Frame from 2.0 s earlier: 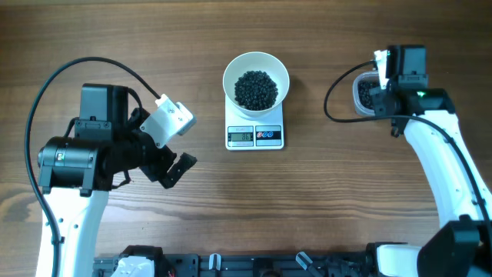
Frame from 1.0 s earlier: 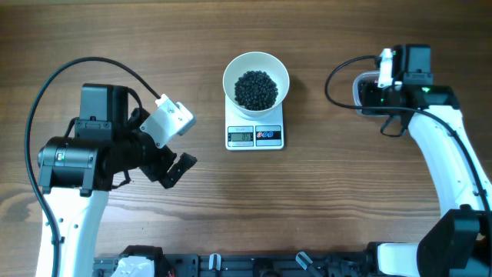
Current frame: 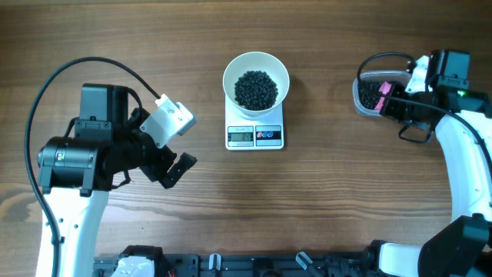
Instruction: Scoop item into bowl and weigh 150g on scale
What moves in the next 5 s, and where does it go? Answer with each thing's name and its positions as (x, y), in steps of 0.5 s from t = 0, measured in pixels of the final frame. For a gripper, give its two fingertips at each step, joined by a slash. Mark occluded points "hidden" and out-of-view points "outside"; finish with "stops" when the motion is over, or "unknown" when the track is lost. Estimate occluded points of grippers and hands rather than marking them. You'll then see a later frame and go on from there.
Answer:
pink measuring scoop: (384, 95) (385, 98) (386, 99) (386, 100) (387, 101) (388, 93) (390, 85) (376, 78) (338, 74) (300, 70) (282, 70)
robot's right gripper: (386, 107)/(386, 108) (383, 112)/(384, 112) (374, 114)/(375, 114) (384, 112)/(384, 112) (397, 114)/(397, 114) (411, 114)/(412, 114) (412, 108)/(412, 109) (410, 95)/(410, 95) (392, 78)/(392, 79) (329, 80)/(329, 80) (301, 85)/(302, 84)

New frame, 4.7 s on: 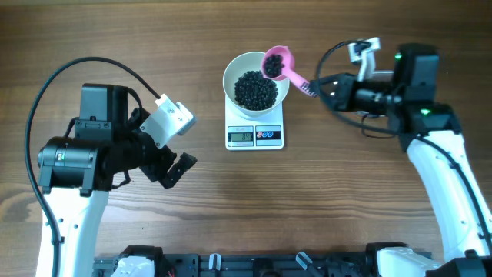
pink measuring scoop: (285, 68) (280, 71) (274, 73) (274, 65) (268, 68) (293, 60) hidden (397, 87) (405, 82) (388, 87) hidden
robot's right gripper: (311, 84)/(311, 84) (296, 85)/(297, 85) (290, 87)/(290, 86) (288, 84)/(289, 84) (280, 90)/(280, 89) (311, 86)/(311, 86) (397, 117)/(397, 116) (393, 107)/(393, 107) (400, 93)/(401, 92) (375, 108)/(376, 107) (357, 103)/(358, 103)

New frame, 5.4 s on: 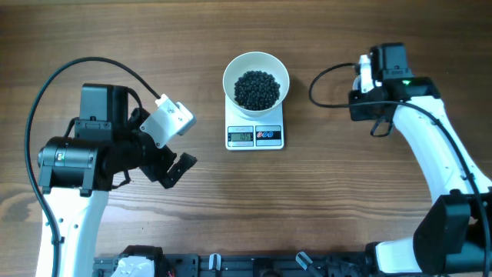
pink measuring scoop: hidden hidden (375, 96) (378, 101) (382, 103) stops
robot's right gripper: (362, 107)/(363, 107) (371, 104)/(372, 104) (367, 110)/(368, 110) (378, 121)/(379, 121) (385, 122)/(385, 122) (383, 107)/(408, 139) (382, 120)/(384, 159) (370, 114)/(360, 148) (373, 113)/(361, 147) (373, 113)/(357, 146) (380, 114)/(368, 142)

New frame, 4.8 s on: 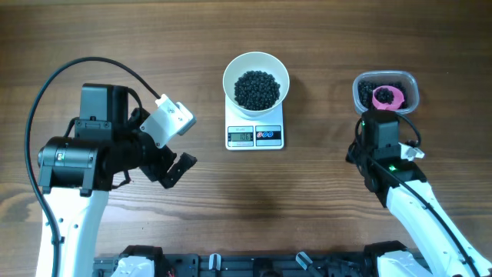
pink measuring scoop: (384, 103) (384, 103) (384, 103) (385, 103) (386, 103) (384, 104) (381, 103) (385, 103) (385, 88) (348, 54) (298, 58)
robot's right gripper: (376, 113)/(362, 143) (384, 113)/(376, 137) (369, 106)/(366, 120) (366, 104)/(364, 121) (367, 111)/(367, 114) (367, 115)/(367, 116) (359, 116)/(359, 116) (366, 117)/(366, 117) (374, 118)/(374, 118) (340, 86)/(340, 87) (297, 92)/(298, 92)

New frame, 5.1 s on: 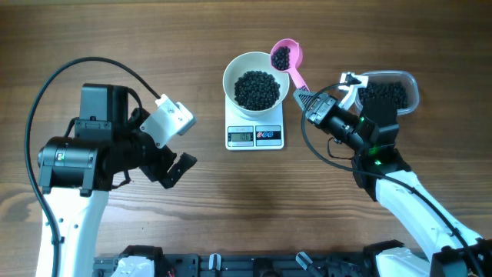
pink measuring scoop: (289, 62) (288, 59) (281, 65) (277, 67) (288, 60) (307, 47) (343, 54) (382, 81) (394, 90) (389, 84) (391, 75)
robot's right gripper: (296, 93)/(296, 93) (297, 93)/(298, 93) (292, 98)/(293, 98) (288, 101)/(288, 101) (295, 98)/(296, 98) (297, 93)/(298, 93) (347, 79)/(348, 80) (372, 123)/(372, 124) (398, 109)/(399, 109) (387, 102)/(388, 102) (393, 98)/(394, 98)

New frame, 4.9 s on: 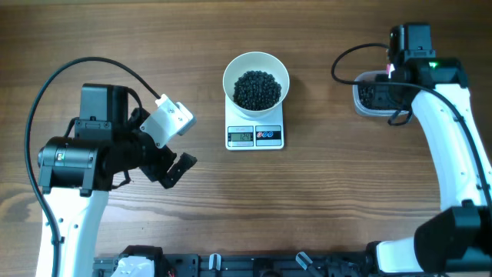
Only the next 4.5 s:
pink measuring scoop: (391, 75) hidden hidden (377, 89) (378, 91) (377, 93) (385, 96) (394, 97) (389, 86) (351, 62)
robot's right gripper: (394, 98)/(394, 98) (383, 102)/(384, 102) (366, 103)/(367, 103) (373, 100)/(374, 100) (371, 110)/(371, 111) (366, 113)/(367, 113) (381, 115)/(382, 115) (389, 115)/(390, 116) (389, 105)/(389, 106) (359, 87)/(359, 88)

